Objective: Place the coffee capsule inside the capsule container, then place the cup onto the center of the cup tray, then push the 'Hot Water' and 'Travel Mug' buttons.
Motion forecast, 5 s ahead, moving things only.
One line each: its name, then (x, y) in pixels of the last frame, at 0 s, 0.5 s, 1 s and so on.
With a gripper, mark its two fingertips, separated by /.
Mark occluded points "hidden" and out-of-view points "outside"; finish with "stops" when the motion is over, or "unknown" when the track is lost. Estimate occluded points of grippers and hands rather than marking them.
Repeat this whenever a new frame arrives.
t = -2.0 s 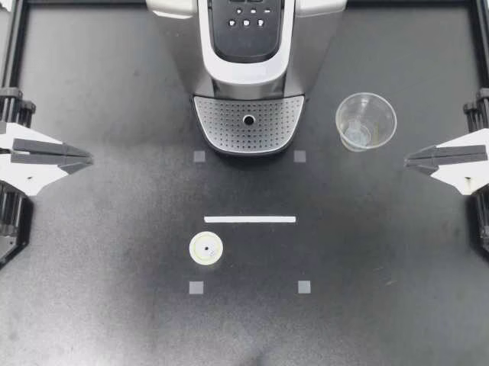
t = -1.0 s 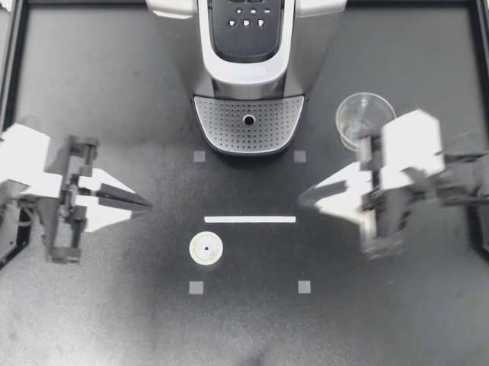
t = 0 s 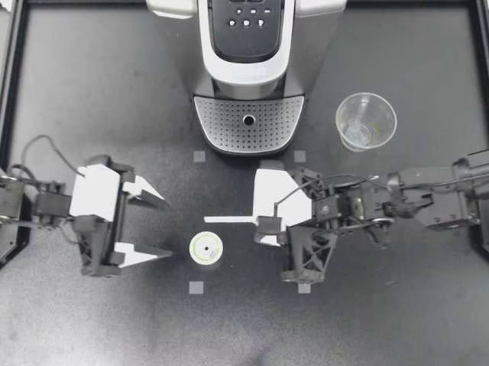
white coffee capsule: (206, 248) (207, 248) (209, 250) (208, 250) (206, 250) (204, 251) (203, 249) (206, 244) (208, 239) (207, 234) (207, 233)
robot's left gripper: (175, 209)/(169, 260) (190, 230)/(181, 280) (200, 234)/(191, 283) (205, 226)/(198, 275) (213, 227)/(205, 276) (216, 228)/(208, 276) (216, 233)/(210, 272) (217, 233)/(211, 270) (220, 224)/(214, 262) (217, 217)/(211, 257) (217, 217)/(211, 257)
robot's right gripper: (260, 236)/(260, 236) (242, 245)/(242, 245) (237, 248)/(237, 247) (230, 249)/(230, 248) (226, 249)/(226, 248) (224, 249)/(224, 248) (223, 249)/(223, 248) (230, 246)/(230, 246) (259, 180)/(259, 180) (273, 87)/(274, 87) (270, 67)/(270, 67)

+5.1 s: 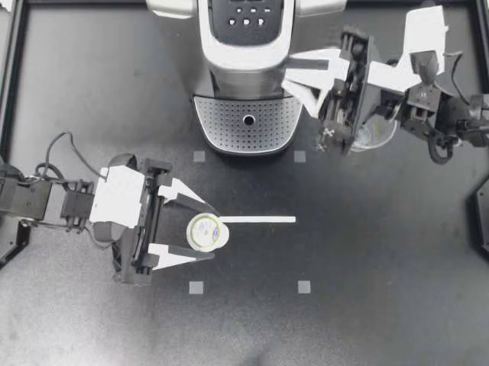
white coffee capsule: (207, 233) (207, 233) (209, 233) (233, 185) (217, 123) (222, 119) (226, 108) (232, 83) (241, 84) (246, 79) (247, 75)
coffee machine lid with silver handle: (246, 34) (246, 29) (246, 21) (246, 15) stops
robot's left gripper: (217, 217)/(211, 257) (217, 217)/(211, 258) (220, 216)/(214, 257) (239, 166)/(234, 214) (212, 102)/(217, 155) (235, 104)/(229, 144) (240, 97)/(226, 135) (248, 72)/(235, 109) (257, 75)/(243, 110) (263, 52)/(246, 106) (256, 44)/(240, 100)
robot's right gripper: (270, 61)/(270, 61) outside outside outside outside outside outside outside outside outside outside

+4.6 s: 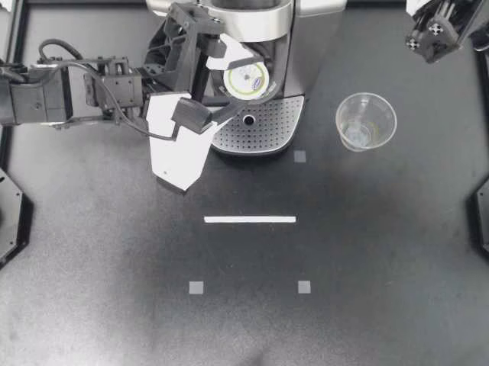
white coffee capsule: (247, 78) (247, 74) (247, 70) (247, 67) (247, 67) (247, 67) hidden hidden hidden hidden hidden
coffee machine lid with silver handle: (246, 15) (246, 15) (246, 15) (246, 15) (246, 15) (246, 20) (246, 29) (246, 35) (246, 40) stops
robot's left gripper: (263, 50)/(246, 104) (256, 44)/(240, 101) (255, 46)/(238, 112) (179, 104)/(176, 189) (137, 121)/(128, 205) (138, 123)/(128, 206) (139, 125)/(127, 205) (143, 121)/(133, 200) (153, 126)/(143, 202) (153, 126)/(144, 202) (153, 130)/(144, 205)
robot's right gripper: outside outside outside outside outside outside outside (275, 12)/(276, 11) (278, 39)/(279, 39) (366, 79)/(366, 79) (411, 113)/(416, 114)

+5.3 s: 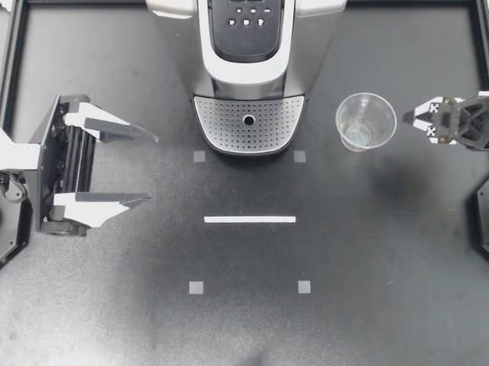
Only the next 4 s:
clear plastic cup: (365, 122) (365, 122) (364, 123) (344, 120) (299, 111) (263, 105) (252, 105) stops
robot's left gripper: (154, 130)/(144, 205) (153, 130)/(144, 205) (154, 130)/(144, 205) (154, 130)/(144, 205) (153, 131)/(144, 205) (151, 131)/(141, 206) (150, 131)/(140, 206) (150, 131)/(141, 206) (151, 148)/(146, 190)
robot's right gripper: (405, 116)/(422, 118) (397, 120)/(415, 122) (386, 117)/(403, 119) (384, 116)/(385, 116) (334, 104)/(335, 105) (295, 98)/(296, 98) (286, 97)/(287, 98) (280, 99)/(293, 102) (286, 102)/(307, 102)

